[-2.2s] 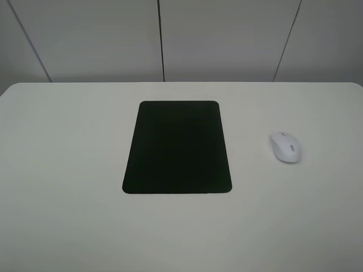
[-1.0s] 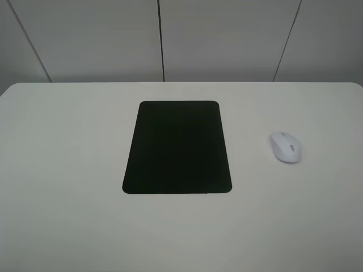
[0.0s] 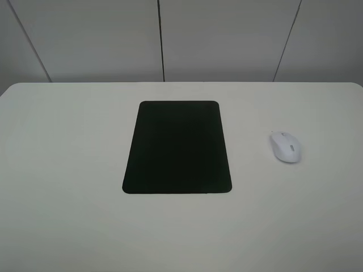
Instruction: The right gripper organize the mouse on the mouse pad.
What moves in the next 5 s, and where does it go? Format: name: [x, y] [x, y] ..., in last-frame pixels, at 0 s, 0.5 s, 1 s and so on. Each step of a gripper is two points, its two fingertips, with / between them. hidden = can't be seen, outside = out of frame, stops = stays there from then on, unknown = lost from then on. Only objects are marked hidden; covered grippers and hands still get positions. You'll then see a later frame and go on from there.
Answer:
right gripper: outside outside [316, 134]/[362, 131] [289, 132]/[331, 128] [277, 138]/[314, 134] [275, 147]/[310, 145] [272, 150]/[308, 149] [271, 149]/[307, 148] [270, 152]/[305, 151] [276, 152]/[304, 150] [275, 152]/[304, 150]

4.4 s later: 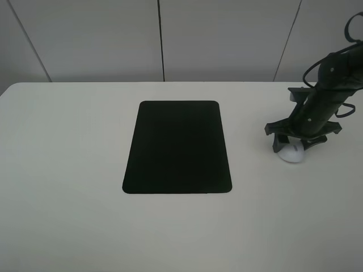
white computer mouse: [289, 147] [289, 147] [288, 144] [264, 128] [219, 117] [190, 124] [187, 127] [183, 131] [180, 133] stops
right gripper: [276, 152]/[304, 150] [276, 152]/[304, 150] [274, 150]/[303, 147] [250, 134]/[279, 131] [206, 122]/[233, 120] [177, 128]/[203, 128] [174, 131]/[200, 131] [171, 134]/[196, 133] [168, 136]/[193, 135] [166, 132]/[194, 131] [164, 127]/[195, 126]

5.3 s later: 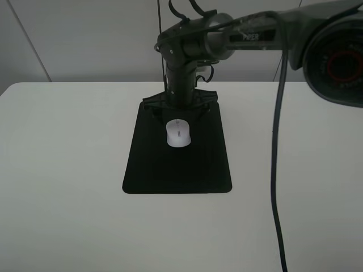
right gripper: [162, 124]/[196, 123] [170, 102]/[206, 101] [210, 102]/[247, 102] [269, 109]/[310, 110] [312, 103]/[354, 105] outside outside outside outside outside outside

